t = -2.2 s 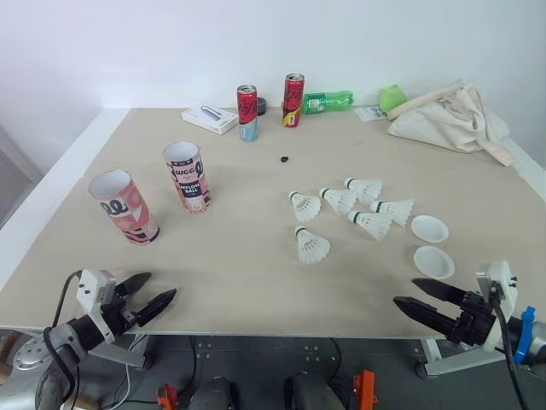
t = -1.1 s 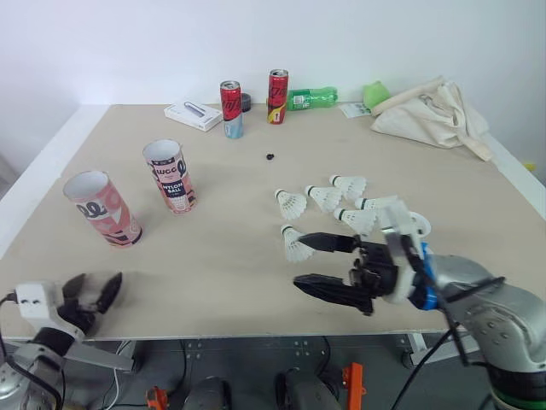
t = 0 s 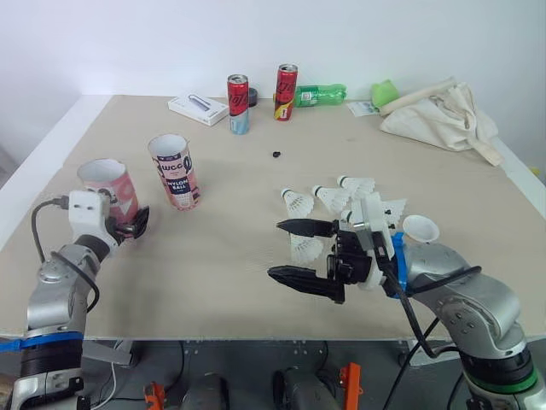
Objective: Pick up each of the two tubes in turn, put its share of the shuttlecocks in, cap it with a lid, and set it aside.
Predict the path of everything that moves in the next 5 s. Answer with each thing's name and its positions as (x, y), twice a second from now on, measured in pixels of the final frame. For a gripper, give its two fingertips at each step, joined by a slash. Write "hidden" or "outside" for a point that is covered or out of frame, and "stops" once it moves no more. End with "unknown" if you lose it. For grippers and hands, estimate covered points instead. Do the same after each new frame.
pink shuttlecock tube: (111, 196) (113, 196) (115, 194) (170, 210) (212, 221) (221, 225) (226, 225) (231, 225) (236, 225) stops
white shuttlecock: (305, 244) (305, 244) (307, 244) (309, 244) (306, 244) (307, 243) (310, 234) (314, 223) (317, 212) (300, 181) (266, 197)
white shuttlecock: (297, 204) (298, 204) (300, 204) (302, 204) (300, 203) (301, 203) (304, 204) (307, 204) (310, 204) hidden hidden
white shuttlecock: (364, 222) (364, 222) (367, 223) (369, 223) (366, 222) (367, 222) hidden hidden hidden (379, 225) (381, 225)
left gripper: (104, 205)/(148, 206) (110, 204)/(149, 210) (120, 201)/(152, 216) (175, 217)/(193, 237) (212, 231)/(220, 253) (219, 233)/(225, 256) (224, 234)/(229, 257) (228, 234)/(233, 258) (233, 235)/(237, 259) stops
right gripper: (276, 225)/(267, 272) (274, 221)/(265, 269) (284, 225)/(275, 272) (292, 229)/(283, 273) (308, 229)/(296, 271) (312, 251)/(294, 283) (311, 246)/(296, 268) (309, 232)/(301, 244) (307, 218)/(305, 221) (288, 195)/(286, 198) (258, 212)/(257, 215)

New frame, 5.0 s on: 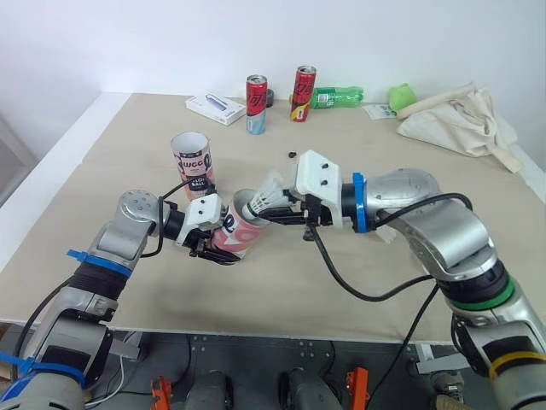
pink shuttlecock tube: (240, 226) (247, 227) (246, 227) (247, 228) (245, 227) (244, 227) (245, 226) (244, 226) (247, 227) (250, 228) (253, 230)
white shuttlecock: (266, 197) (253, 216) (250, 220) (251, 220) (249, 220) (249, 219) (250, 219) hidden hidden hidden hidden
white shuttlecock: hidden (321, 205) (317, 204) (319, 204) (319, 201) (316, 199) (305, 199) (278, 202) (264, 209) (256, 216) (259, 218)
white shuttlecock: (381, 225) (392, 229) hidden (388, 226) (386, 226) hidden hidden (387, 226) stops
left gripper: (236, 236)/(241, 260) (243, 237)/(247, 261) (242, 237)/(246, 261) (243, 237)/(247, 261) (242, 237)/(246, 261) (241, 236)/(246, 260) (242, 236)/(246, 260) (242, 236)/(247, 260) (244, 237)/(248, 261) (245, 238)/(250, 262) (248, 239)/(253, 263)
right gripper: (258, 212)/(257, 215) (306, 192)/(297, 220) (348, 212)/(328, 223) (322, 205)/(300, 217) (314, 206)/(306, 214) (312, 210)/(309, 215) (304, 214)/(302, 218) (280, 215)/(279, 219) (332, 223)/(321, 235) (391, 231)/(370, 251) (404, 237)/(381, 250)

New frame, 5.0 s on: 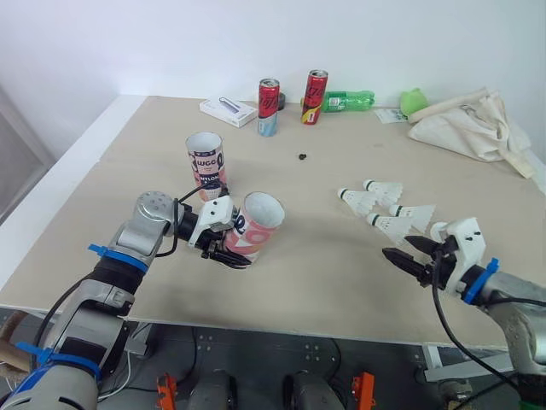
pink shuttlecock tube: (253, 230) (254, 230) (254, 230) (254, 231) (254, 231) (260, 231) (267, 232) (271, 235) stops
white shuttlecock: (390, 227) (366, 215) (342, 203) (316, 194) (283, 200) (275, 210) (275, 219) (278, 221) hidden (276, 222) (281, 223)
left gripper: (248, 239)/(253, 263) (249, 239)/(253, 263) (249, 240)/(253, 264) (249, 240)/(254, 264) (250, 240)/(254, 264) (256, 242)/(259, 266) (263, 244)/(265, 268) (267, 246)/(269, 270) stops
right gripper: (404, 237)/(381, 250) (374, 227)/(359, 237) (344, 217)/(337, 223) (315, 210)/(313, 213) (286, 215)/(285, 218) (301, 187)/(296, 207) (311, 170)/(307, 192) (282, 215)/(282, 220) (269, 232)/(270, 235) (270, 224)/(272, 229) (287, 207)/(289, 212)

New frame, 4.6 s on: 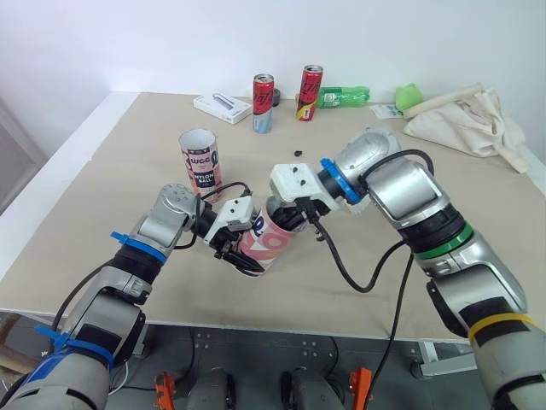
pink shuttlecock tube: (269, 236) (274, 236) (277, 239) (294, 240) (308, 240) (307, 237) (307, 236) (306, 236) (305, 236) stops
white shuttlecock: (276, 222) (282, 224) (285, 226) (299, 228) (310, 228) (309, 225) (309, 224) (309, 224) (307, 223) stops
white round lid: hidden hidden (455, 270) (453, 268) (452, 266) (452, 266) (451, 266) (451, 267) (449, 267) (448, 268) (432, 275)
left gripper: (264, 247)/(265, 271) (268, 248)/(270, 272) (274, 251)/(276, 275) (295, 250)/(297, 275) (311, 248)/(315, 274) (311, 245)/(316, 270) (311, 243)/(317, 269) stops
right gripper: (270, 222)/(273, 226) (292, 203)/(293, 208) (333, 175)/(333, 180) (399, 212)/(390, 232) (451, 243)/(435, 274) (444, 254)/(429, 283) (457, 246)/(436, 275) (477, 222)/(449, 248) (467, 237)/(443, 259) (457, 252)/(436, 270) (438, 261)/(426, 270)

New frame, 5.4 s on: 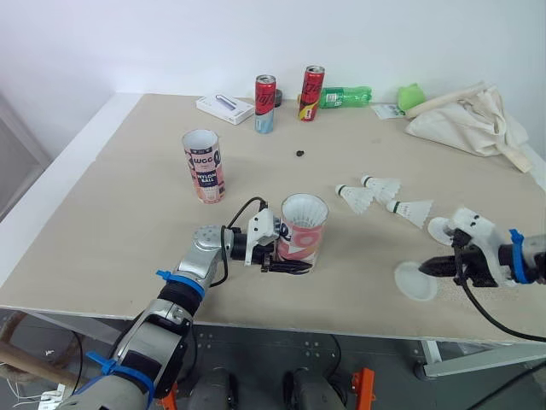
white round lid: (416, 281) (369, 236) (347, 230) (325, 224) (316, 222) (316, 222) (315, 222) stops
left gripper: (307, 241)/(312, 266) (310, 248)/(312, 273) (310, 249)/(311, 275) stops
right gripper: (420, 266)/(418, 269) (369, 211)/(366, 217) (342, 207)/(341, 212) (315, 202)/(316, 208) (305, 201)/(307, 206) (305, 202)/(308, 207) (291, 192)/(305, 215) (286, 195)/(304, 222) (295, 209)/(305, 225) (303, 223)/(306, 228) (298, 220)/(302, 225)

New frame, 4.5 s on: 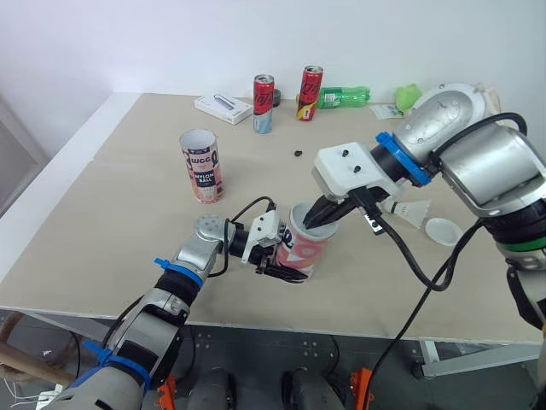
pink shuttlecock tube: (305, 243) (305, 243) (305, 243) (303, 243) (302, 242) (301, 242) (299, 242) (306, 234) (320, 221) (353, 207) (465, 188)
white round lid: (313, 221) (312, 220) (311, 220) (309, 220) (307, 221) (305, 221) (304, 221) (313, 211) (331, 196) (345, 184) hidden
left gripper: (309, 252)/(308, 278) (309, 252)/(309, 277) (309, 251)/(310, 277) (303, 248)/(302, 277) (297, 245)/(292, 278) (276, 241)/(270, 278) (233, 235)/(231, 278) (222, 229)/(223, 272) (232, 222)/(237, 262) (243, 216)/(251, 255) (258, 216)/(266, 255)
right gripper: (303, 223)/(306, 228) (298, 220)/(302, 225) (294, 217)/(297, 222) (317, 227)/(316, 243) (348, 242)/(341, 269) (353, 247)/(342, 282) (319, 240)/(306, 273) (312, 232)/(297, 260) (324, 224)/(305, 245) (354, 212)/(333, 228) (459, 186)/(437, 208)

